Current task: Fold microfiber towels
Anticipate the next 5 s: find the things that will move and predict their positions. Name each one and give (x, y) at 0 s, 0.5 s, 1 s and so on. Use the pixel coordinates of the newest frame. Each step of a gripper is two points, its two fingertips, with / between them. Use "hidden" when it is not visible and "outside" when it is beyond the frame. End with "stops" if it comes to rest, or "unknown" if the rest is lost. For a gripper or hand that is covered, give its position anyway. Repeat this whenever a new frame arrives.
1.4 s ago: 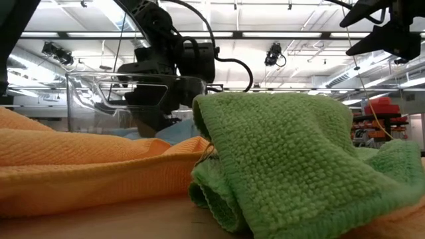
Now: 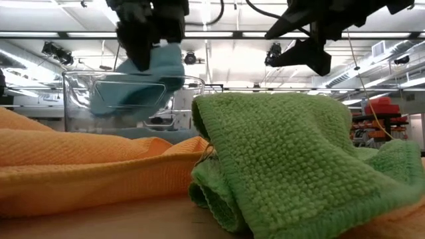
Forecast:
blue microfiber towel: (141, 85) (159, 67) (178, 49) (195, 33) (197, 31) (195, 29) (193, 21) (191, 10) (182, 4) (169, 2) (157, 56)
robot's left gripper: (148, 75)/(147, 73) (160, 66)/(159, 65) (175, 56)/(173, 56) (198, 18)/(197, 17) (199, 15)/(198, 14) (199, 24)/(198, 24) (196, 6)/(194, 5) (188, 6)/(187, 5) outside outside (157, 47)/(156, 45)
robot's right gripper: (267, 41)/(272, 66) (266, 39)/(271, 65) (254, 25)/(258, 49) (224, 3)/(224, 27) outside/(216, 15) outside (234, 20)/(238, 34) outside/(226, 5) outside outside outside

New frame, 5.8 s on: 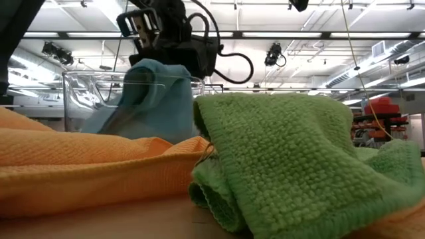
blue microfiber towel: (147, 108) (151, 117) (161, 124) (164, 125) (168, 125) (165, 127) (165, 131) (171, 136) stops
robot's left gripper: (145, 96)/(144, 94) (144, 114)/(142, 110) (158, 133)/(152, 125) (161, 133)/(154, 117) (163, 129)/(153, 115) (142, 127)/(139, 123) (154, 134)/(153, 131) (159, 140)/(154, 134) (165, 117)/(157, 107) (190, 113)/(175, 109) (194, 128)/(169, 127)

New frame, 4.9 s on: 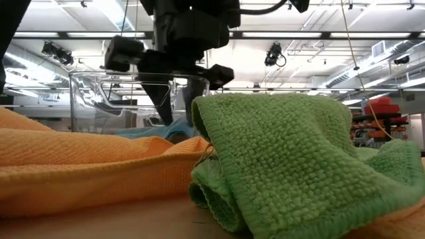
blue microfiber towel: (170, 136) (170, 137) (172, 134) (175, 131) (177, 132) (181, 134) (181, 133) (181, 133) (181, 134) (181, 135) (175, 118)
clear plastic bin: (139, 112) (139, 112) (139, 112) (139, 112) (141, 112) (152, 112) (164, 112) stops
robot's left gripper: (193, 126)/(169, 124) (183, 138)/(165, 138) (179, 136)/(177, 136) (197, 105)/(196, 105) (196, 121)/(195, 121) (206, 132)/(201, 132) (200, 113)/(190, 104) (176, 120)/(171, 112) (172, 147)/(162, 138) (174, 153)/(170, 148) (172, 120)/(171, 119)

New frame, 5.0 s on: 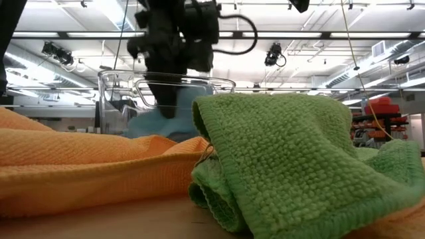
blue microfiber towel: (175, 118) (210, 49) (298, 52) (326, 104) (327, 118) (326, 120) (325, 123) (325, 120) (310, 83) (285, 60) (294, 48)
clear plastic bin: (166, 112) (166, 112) (166, 112) (166, 112) (161, 112) (155, 112) (149, 112) stops
robot's left gripper: (172, 120)/(171, 119) (194, 45)/(193, 44) (292, 26)/(293, 24) (324, 83)/(325, 81) (291, 114)/(302, 102) (282, 99)/(298, 78) (279, 73)/(290, 56) (268, 71)/(277, 54) (254, 22)/(255, 3) (248, 16)/outside (235, 7)/outside
robot's right gripper: outside outside/(274, 5) outside/(297, 2) outside/(322, 6) (328, 2)/(327, 29) (340, 74)/(341, 94) (339, 102)/(338, 120) (339, 113)/(338, 119) (312, 35)/(313, 37) (282, 3)/(283, 5) outside

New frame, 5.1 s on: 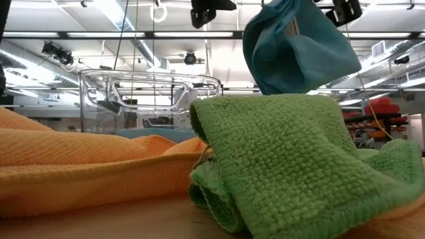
blue microfiber towel: (297, 46) (328, 51) (391, 73) (417, 84) (413, 85) (362, 118) (352, 110) (349, 124) stops
robot's left gripper: (235, 6)/outside (237, 3)/outside outside outside (236, 2)/outside (236, 2)/outside (235, 5)/outside (241, 24)/(243, 4) (266, 47)/(269, 27) (281, 37)/(288, 16) outside
robot's right gripper: outside outside outside outside (424, 7)/outside (291, 66)/(301, 83) (272, 24)/(286, 58) (341, 40)/(347, 72) (412, 25)/(394, 58) outside/(416, 41) (415, 7)/(395, 36)

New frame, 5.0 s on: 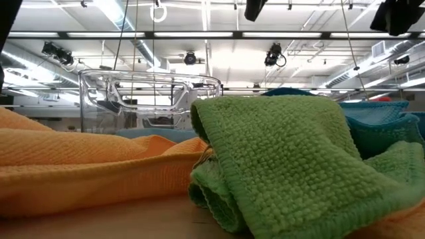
blue microfiber towel: (349, 127) (349, 127) (349, 127) (349, 127) (349, 127) (349, 127) (349, 127) (349, 127) (348, 128) (348, 128) (341, 120)
robot's left gripper: outside (303, 20)/(310, 7) (283, 45)/(288, 36) (260, 61)/(263, 56) (284, 42)/(288, 35) outside (319, 13)/outside (316, 86)/(320, 82) (316, 88)/(318, 83) (309, 106)/(309, 106) (292, 87)/(292, 87)
robot's right gripper: (415, 7)/(395, 36) (356, 21)/(351, 36) (325, 52)/(336, 61) (335, 71)/(349, 81) (365, 71)/(361, 77) outside/(406, 32) outside/(408, 15) outside/(400, 4) outside outside outside

